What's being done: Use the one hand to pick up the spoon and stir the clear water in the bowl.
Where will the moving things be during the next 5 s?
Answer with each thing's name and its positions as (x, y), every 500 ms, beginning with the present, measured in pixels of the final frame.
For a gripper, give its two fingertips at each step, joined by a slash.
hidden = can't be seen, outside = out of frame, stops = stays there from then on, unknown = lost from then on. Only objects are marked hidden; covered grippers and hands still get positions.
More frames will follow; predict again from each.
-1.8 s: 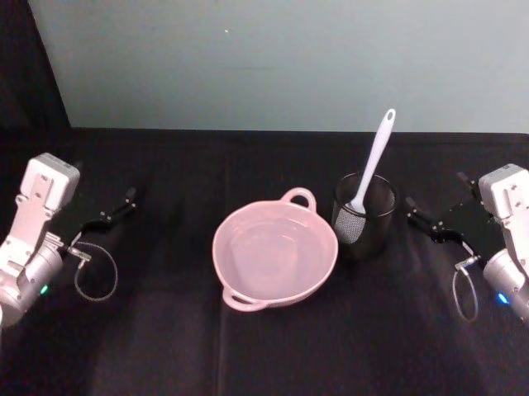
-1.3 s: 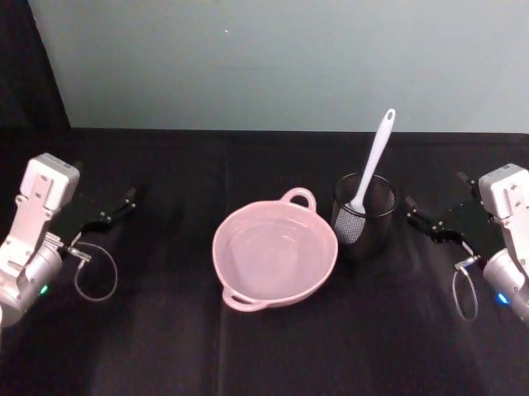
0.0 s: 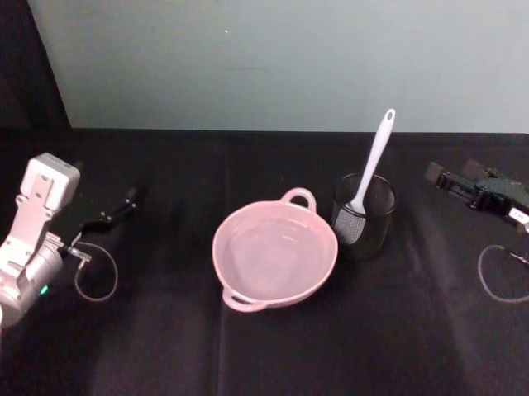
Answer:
white spatula-shaped spoon: (367, 180) (367, 180) (367, 180) (367, 180) (367, 180) (367, 180) (367, 180) (350, 160) (333, 140) (317, 120) (295, 192)
robot's right gripper: (428, 171)/(465, 167) (388, 154)/(418, 154) (369, 145)/(398, 146) (360, 137)/(388, 139) (362, 137)/(385, 138) (370, 138)/(380, 138) (374, 139)/(378, 139) (387, 102)/(392, 100) (394, 49)/(400, 45) (314, 86)/(319, 80) (292, 170)/(297, 163)

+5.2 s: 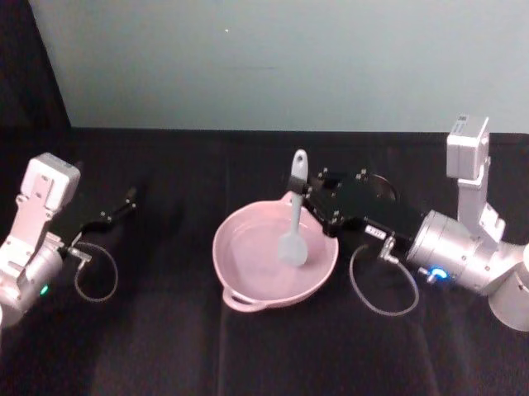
white spatula-shaped spoon: (296, 212) (263, 225) (273, 186) (295, 203) (262, 208) (283, 185) (281, 207) (270, 228) (288, 201) (298, 201) (250, 233)
robot's right gripper: (290, 183)/(294, 177) (260, 193)/(263, 187) (260, 156)/(264, 151) (300, 170)/(305, 164) (255, 185)/(260, 180) (270, 145)/(275, 141) (292, 178)/(297, 173) (236, 193)/(241, 188) (269, 148)/(274, 144) (291, 168)/(296, 163) (245, 198)/(250, 193)

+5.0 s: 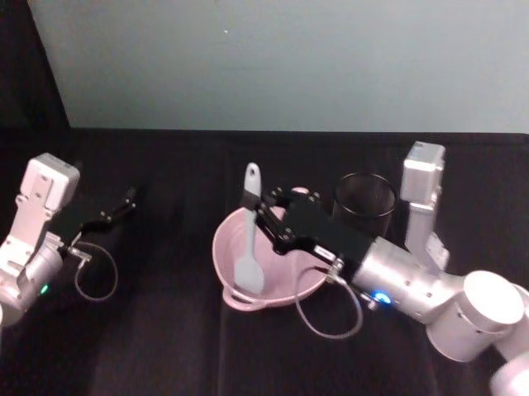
white spatula-shaped spoon: (250, 233) (248, 200) (284, 199) (277, 221) (266, 213) (301, 194) (282, 215) (267, 189) (278, 198) (285, 212) (265, 202)
robot's right gripper: (245, 198)/(250, 193) (239, 168)/(244, 163) (287, 161)/(293, 156) (265, 202)/(269, 197) (250, 167)/(256, 163) (300, 148)/(305, 144) (281, 187)/(286, 182) (253, 157)/(258, 152) (296, 145)/(302, 141) (275, 190)/(280, 185) (256, 162)/(261, 158)

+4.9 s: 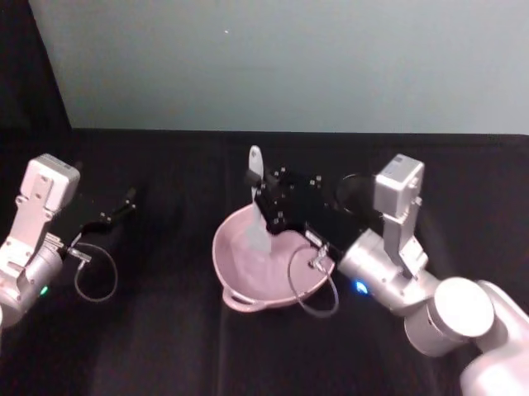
white spatula-shaped spoon: (257, 204) (297, 194) (271, 218) (257, 195) (262, 204) (270, 224) (275, 199) (296, 190) (285, 210) (269, 221) (267, 222)
robot's right gripper: (248, 174)/(254, 168) (291, 152)/(297, 148) (264, 190)/(269, 185) (239, 161)/(245, 157) (287, 149)/(292, 144) (272, 188)/(277, 184) (248, 166)/(253, 162) (296, 146)/(302, 141) (281, 182)/(286, 177) (247, 173)/(252, 169) (284, 139)/(290, 136)

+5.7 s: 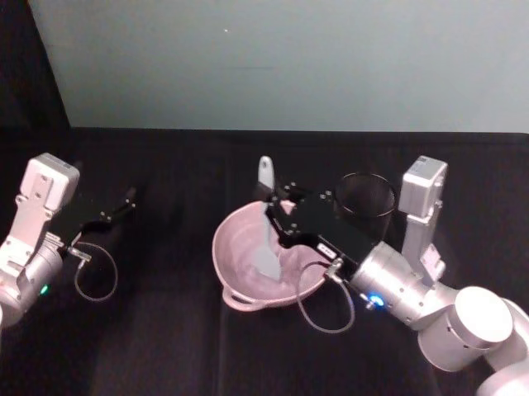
white spatula-shaped spoon: (265, 223) (285, 207) (304, 190) (343, 162) (386, 131) (386, 144) (375, 167) (369, 181) stops
robot's right gripper: (258, 189)/(263, 184) (252, 158)/(258, 154) (301, 151)/(306, 147) (341, 103)/(346, 102) (407, 73)/(411, 74) (399, 94)/(403, 95) (384, 124)/(388, 125) (377, 140)/(381, 141) (374, 138)/(383, 138) (366, 136)/(389, 138) (365, 152)/(404, 139)

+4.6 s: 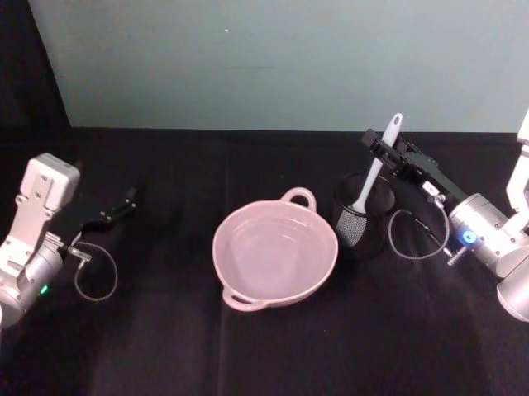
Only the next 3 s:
robot's right gripper: (366, 136)/(389, 138) (367, 153)/(406, 139) (410, 147)/(458, 124) (454, 157)/(506, 140) stops

